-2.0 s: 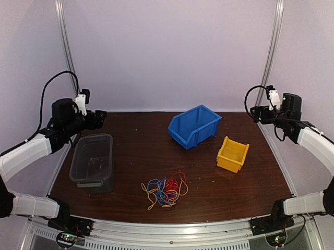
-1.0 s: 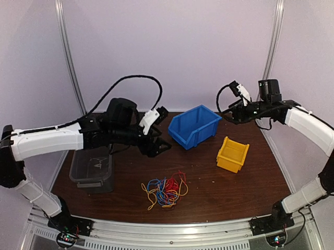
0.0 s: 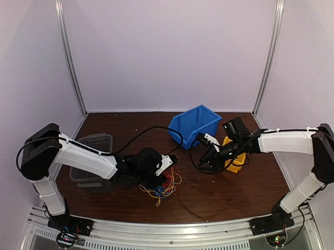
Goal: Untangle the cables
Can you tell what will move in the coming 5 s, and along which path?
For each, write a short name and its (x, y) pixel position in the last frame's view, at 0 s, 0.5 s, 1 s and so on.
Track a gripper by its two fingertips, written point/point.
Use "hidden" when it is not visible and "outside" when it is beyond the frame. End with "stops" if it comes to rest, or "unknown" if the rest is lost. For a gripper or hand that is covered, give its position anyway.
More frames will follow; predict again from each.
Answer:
red cable: (168, 177) (167, 174) (166, 173) (166, 173) (167, 172) (170, 167) (170, 152) (180, 126) (179, 141) (179, 145) (179, 143)
blue cable: (160, 189) (158, 184) (157, 182) (157, 182) (157, 183) (157, 183) stops
robot's left gripper: (160, 170)/(165, 178) (157, 152)/(168, 164) (149, 148)/(161, 154) (145, 153)/(157, 157) (149, 155)/(160, 159) (163, 167)/(170, 171) (167, 171)/(169, 172) (169, 170)/(169, 170) (160, 154)/(168, 159) (171, 146)/(180, 153) (175, 150)/(176, 150)
robot's right gripper: (197, 168)/(199, 162) (189, 159)/(191, 154) (172, 166)/(175, 160) (169, 166)/(171, 163) (169, 163)/(169, 163) (171, 144)/(171, 144) (175, 109)/(175, 109) (203, 50)/(203, 50) (202, 81)/(202, 81) (198, 101)/(198, 101) (199, 104)/(199, 104)

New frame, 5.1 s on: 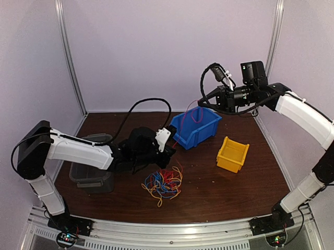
red cable: (179, 143) (170, 134) (162, 123) (163, 124) (161, 121) (160, 123) (158, 123) (159, 120) (159, 117) (137, 90) (134, 91)
red cable: (168, 176) (162, 159) (156, 146) (157, 150) (159, 146) (157, 153) (153, 155) (156, 150) (162, 150) (161, 147) (160, 150)
red cable: (167, 180) (163, 162) (156, 149) (157, 154) (158, 150) (158, 157) (155, 158) (157, 155) (163, 155) (166, 154) (166, 156)
blue cable: (159, 185) (160, 171) (162, 158) (158, 164) (152, 161) (160, 170) (160, 172) (156, 169) (158, 169) (161, 167) (162, 169)
yellow cable: (163, 186) (165, 168) (161, 148) (157, 158) (153, 158) (160, 164) (161, 163) (161, 158) (164, 160) (164, 162) (165, 164)
robot's left gripper: (175, 151)/(175, 151) (166, 112)/(166, 112) (160, 90)/(160, 90) (161, 93)/(161, 93) (159, 90)/(159, 90) (156, 87)/(156, 87) (157, 87)/(157, 87) (157, 87)/(157, 87) (155, 82)/(155, 82) (119, 20)/(119, 20) (118, 25)/(118, 25)
robot's right gripper: (199, 104)/(199, 104) (198, 134)/(200, 129) (180, 152)/(183, 143) (167, 153)/(168, 142) (161, 158)/(162, 150) (162, 147)/(166, 137) (160, 155)/(164, 142) (159, 158)/(161, 151) (165, 161)/(165, 160) (174, 163)/(174, 163) (177, 160)/(178, 157)

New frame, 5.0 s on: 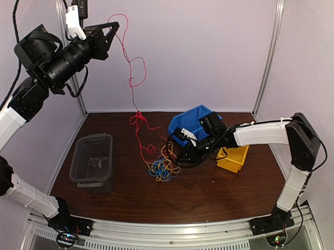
red cable: (133, 91) (142, 97) (150, 102) (151, 98) (119, 66) (98, 70) (135, 79) (133, 89) (142, 83) (134, 83) (102, 77)
red cable: (160, 149) (161, 151) (163, 152) (163, 152) (168, 155) (172, 156) (175, 157) stops
red cable: (166, 156) (167, 158) (169, 159) stops
robot's left gripper: (118, 25)/(118, 25) (145, 59)/(145, 59) (144, 56)/(144, 56) (139, 47)/(139, 47) outside outside (114, 23)/(114, 23) (125, 31)/(125, 31) (126, 25)/(126, 25) (120, 23)/(120, 23) (58, 10)/(58, 10)
robot's right gripper: (177, 160)/(178, 157) (170, 150)/(170, 138) (162, 150)/(164, 139) (164, 146)/(164, 146) (178, 159)/(178, 159) (179, 162)/(180, 161) (173, 138)/(175, 128) (159, 130)/(162, 119) (143, 145)/(143, 133) (149, 148)/(149, 148) (162, 151)/(162, 151)

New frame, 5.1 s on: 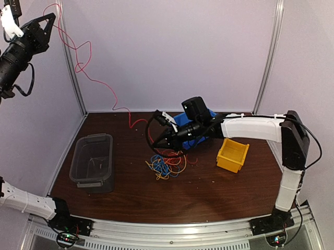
red cable: (94, 75) (91, 109) (77, 129) (88, 137) (99, 157) (101, 165) stops
red cable: (175, 157) (175, 157) (175, 157) (175, 157) (175, 157) (175, 157) (175, 157) (175, 157) (175, 157) (176, 157) (179, 144)
robot's left gripper: (57, 15)/(57, 15) (65, 53)/(65, 53) (57, 73)/(57, 73) (74, 102)/(74, 102) (85, 130)/(85, 130) (85, 150)/(99, 148) (114, 109)/(129, 109) (163, 129)/(174, 131) (174, 141)/(182, 143) (178, 152)/(180, 153) (180, 135)/(180, 135)
robot's right gripper: (153, 146)/(153, 146) (101, 151)/(101, 151) (86, 162)/(91, 150) (113, 162)/(115, 144) (160, 155)/(162, 144) (190, 145)/(194, 138) (191, 146)/(194, 141) (198, 145)/(201, 141) (198, 145)/(200, 141) (197, 146)/(200, 141) (192, 154)/(195, 149)

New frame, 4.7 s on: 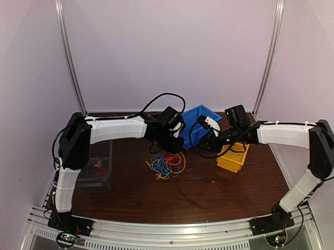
red cable: (175, 156) (181, 137) (180, 126) (177, 116) (173, 117) (171, 123) (168, 118) (166, 117) (164, 115) (152, 103) (137, 90)
robot's left gripper: (180, 151)/(180, 151) (180, 118)/(180, 118) (185, 104)/(185, 104) (175, 84)/(175, 84) (167, 86)/(167, 86) (164, 94)/(164, 94) (161, 91)/(161, 91) (157, 88)/(157, 88) (154, 85)/(154, 85) (142, 74)/(142, 74) (113, 38)/(113, 38)
robot's right gripper: (197, 146)/(200, 142) (189, 156)/(192, 150) (179, 153)/(182, 144) (178, 158)/(179, 155) (184, 164)/(184, 155) (183, 162)/(184, 150) (176, 160)/(177, 153) (176, 156)/(177, 153) (179, 158)/(179, 158) (182, 165)/(182, 165) (183, 167)/(183, 167)

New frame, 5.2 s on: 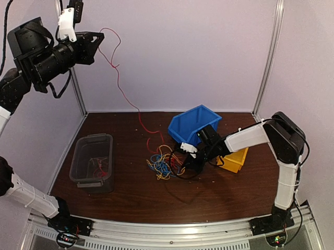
red cable: (128, 90) (109, 85) (111, 102) (104, 104) (104, 94) (111, 89) (117, 87) (110, 83) (105, 78) (109, 77) (106, 76)
robot's left gripper: (103, 36)/(103, 36) (77, 33)/(77, 33) (76, 55)/(76, 55) (81, 78)/(81, 78) (52, 32)/(52, 32) (94, 38)/(94, 38) (96, 32)/(96, 32) (78, 22)/(78, 22) (80, 18)/(80, 18) (84, 18)/(84, 18) (62, 9)/(62, 9)
robot's right gripper: (183, 167)/(183, 167) (183, 167)/(183, 167) (183, 165)/(184, 164) (183, 160)/(185, 157) (184, 160)/(184, 160) (167, 144)/(169, 134) (163, 151)/(163, 151) (172, 159)/(172, 159) (157, 136)/(160, 128) (153, 153)/(154, 150) (165, 160)/(165, 160)

